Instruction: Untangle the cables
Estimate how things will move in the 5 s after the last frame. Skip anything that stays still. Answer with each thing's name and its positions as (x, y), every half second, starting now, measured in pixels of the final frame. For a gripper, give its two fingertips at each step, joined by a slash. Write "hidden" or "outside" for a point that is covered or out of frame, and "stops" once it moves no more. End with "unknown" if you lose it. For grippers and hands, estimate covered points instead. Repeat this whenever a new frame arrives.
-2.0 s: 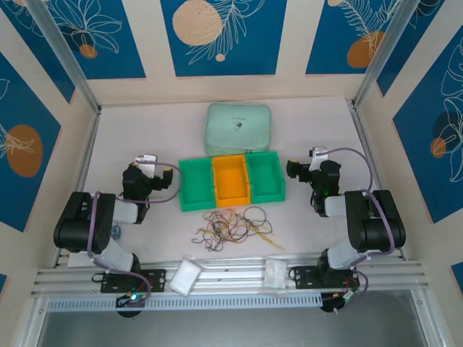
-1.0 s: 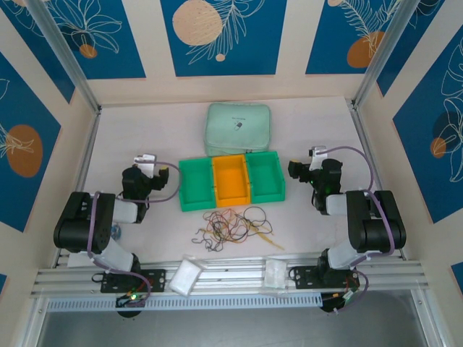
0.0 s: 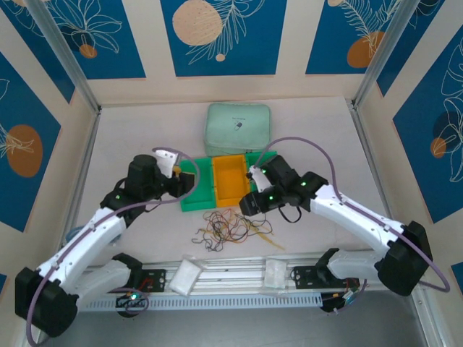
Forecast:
black cable: (236, 225) (236, 225) (236, 225) (235, 224) (230, 220) (230, 216) (235, 209) (244, 199) (258, 190) (278, 177) (308, 152)
robot's left gripper: (179, 170)/(192, 175) (187, 184)/(194, 186) (189, 188)/(195, 190) (192, 188)/(196, 189) (208, 189)/(211, 191) (226, 200)/(230, 204) (236, 202)/(239, 206) (236, 217)/(239, 220) (236, 222)/(237, 224) (234, 226)/(235, 227) (234, 227)/(235, 227)
robot's right gripper: (243, 208)/(255, 203) (240, 219)/(248, 216) (239, 221)/(246, 218) (238, 213)/(239, 213) (236, 197)/(237, 197) (242, 194)/(242, 194) (244, 195)/(244, 195) (261, 175)/(262, 175) (276, 166)/(276, 166) (295, 150)/(295, 150) (322, 136)/(322, 136)

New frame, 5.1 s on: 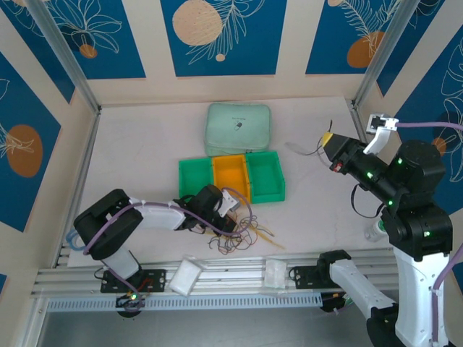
black cable: (315, 147) (303, 165) (291, 153) (284, 143) (276, 154) (275, 147) (273, 142) (279, 133) (289, 144) (288, 141) (270, 136)
robot's left gripper: (235, 227)/(235, 227) (236, 220)/(240, 224) (240, 197)/(246, 203) (220, 178)/(228, 182) (204, 170)/(215, 174) (191, 166)/(204, 169) (174, 167)/(196, 171) (170, 165)/(194, 170) stops
robot's right gripper: (326, 133)/(327, 133) (322, 135)/(322, 135) (304, 135)/(304, 135) (296, 127)/(296, 127) (286, 132)/(286, 132) (283, 123)/(283, 123) (279, 119)/(279, 119) (287, 106)/(287, 106) (298, 125)/(298, 125) (297, 123)/(298, 123) (279, 117)/(280, 117)

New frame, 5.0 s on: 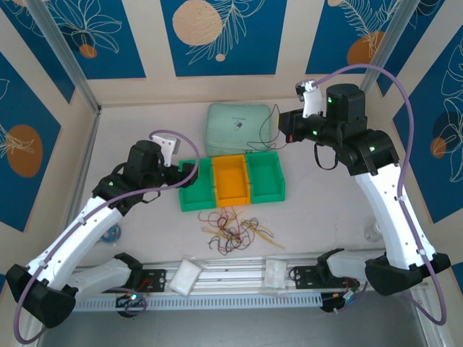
black cable: (270, 136) (266, 152) (264, 165) (264, 171) (265, 178) stops
dark brown cable: (242, 234) (242, 234) (242, 234) (242, 234) (242, 234) (242, 234) (242, 234) (242, 234) (242, 234) (241, 230) (239, 224)
robot's left gripper: (170, 162)/(194, 167) (170, 162)/(194, 167) (170, 162)/(194, 167) (171, 162)/(194, 168) (173, 167)/(196, 173) (176, 178)/(197, 184) (177, 184)/(197, 190) (176, 185)/(197, 191) (177, 185)/(197, 191) (183, 184)/(200, 190) (194, 187)/(210, 197)
robot's right gripper: (279, 117)/(280, 117) (274, 130)/(274, 130) (269, 154)/(269, 154) (270, 166)/(271, 166) (263, 169)/(269, 169) (258, 172)/(267, 170) (250, 225)/(262, 224) (243, 229)/(257, 232) (241, 228)/(247, 229) (237, 207)/(237, 207) (242, 196)/(242, 196)

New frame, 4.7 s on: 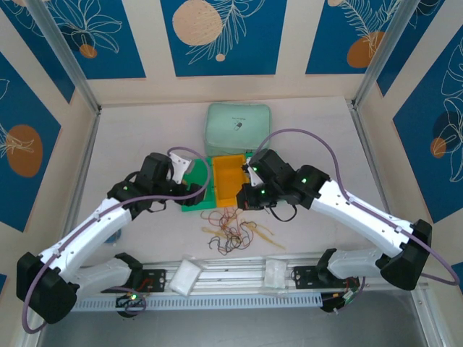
dark brown cable: (239, 228) (238, 221) (244, 215) (252, 206) (275, 187) (297, 169) (321, 152) (364, 144) (360, 140) (315, 136) (299, 127)
red cable: (227, 223) (232, 223) (236, 223) stops
robot's left gripper: (186, 184)/(203, 191) (200, 192)/(215, 203) (224, 198)/(237, 212) (243, 211)/(246, 214) (242, 218)/(245, 222) (241, 219)/(244, 223) (241, 220)/(244, 223) (240, 222)/(243, 225) (240, 213)/(252, 225) (238, 194)/(251, 206) (208, 179)/(224, 187)
robot's right gripper: (239, 203)/(239, 203) (248, 184)/(248, 184) (252, 177)/(252, 177) (267, 170)/(267, 170) (295, 142)/(296, 142) (330, 123)/(331, 123) (370, 109)/(370, 109) (424, 104)/(424, 104) (400, 100)/(401, 100) (344, 99)/(344, 99) (313, 81)/(313, 81)

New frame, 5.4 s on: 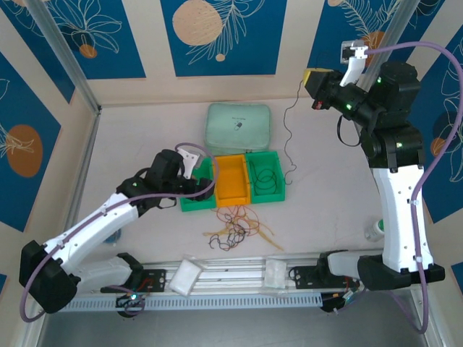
dark brown cable: (292, 127) (280, 104) (274, 112) (266, 136) (261, 160) (262, 170) stops
robot's left gripper: (195, 179)/(212, 185) (190, 179)/(208, 184) (187, 180)/(205, 185) (186, 181)/(204, 186) (186, 182)/(203, 187) (184, 184)/(202, 189) (185, 186)/(203, 191) (187, 193)/(202, 198) (194, 202)/(207, 206) stops
robot's right gripper: (306, 72)/(307, 72) (300, 60)/(300, 60) (286, 78)/(286, 78) (277, 99)/(277, 99) (260, 147)/(260, 147) (271, 169)/(271, 169) (264, 172)/(264, 172) (261, 168)/(271, 167) (254, 211)/(261, 208) (249, 212)/(256, 210) (245, 197)/(245, 197)

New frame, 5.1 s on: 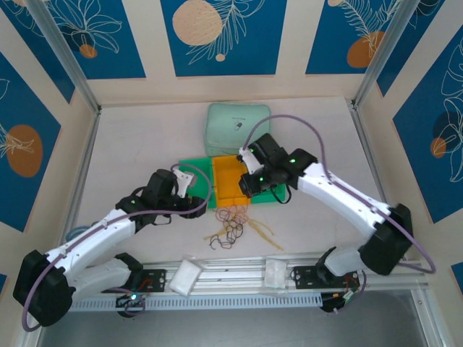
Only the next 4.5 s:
red cable: (234, 213) (235, 205) (238, 199) (252, 191) (276, 182) (304, 181) (323, 171) (312, 170) (299, 175) (297, 177)
yellow cable: (246, 231) (246, 229) (247, 228) (249, 227) (251, 226) stops
robot's left gripper: (193, 200)/(206, 205) (206, 198)/(217, 206) (227, 203)/(237, 214) (240, 208)/(245, 214) (237, 214)/(241, 218) (233, 218)/(237, 222) (231, 218)/(236, 223) (240, 197)/(248, 207) (254, 202)/(262, 213) (279, 205)/(285, 217)
robot's right gripper: (243, 189)/(244, 189) (245, 178)/(245, 178) (247, 174)/(247, 174) (260, 163)/(260, 163) (303, 140)/(303, 140) (341, 125)/(341, 125) (362, 114)/(363, 114) (340, 124)/(341, 124) (314, 130)/(315, 130) (311, 132)/(311, 132)

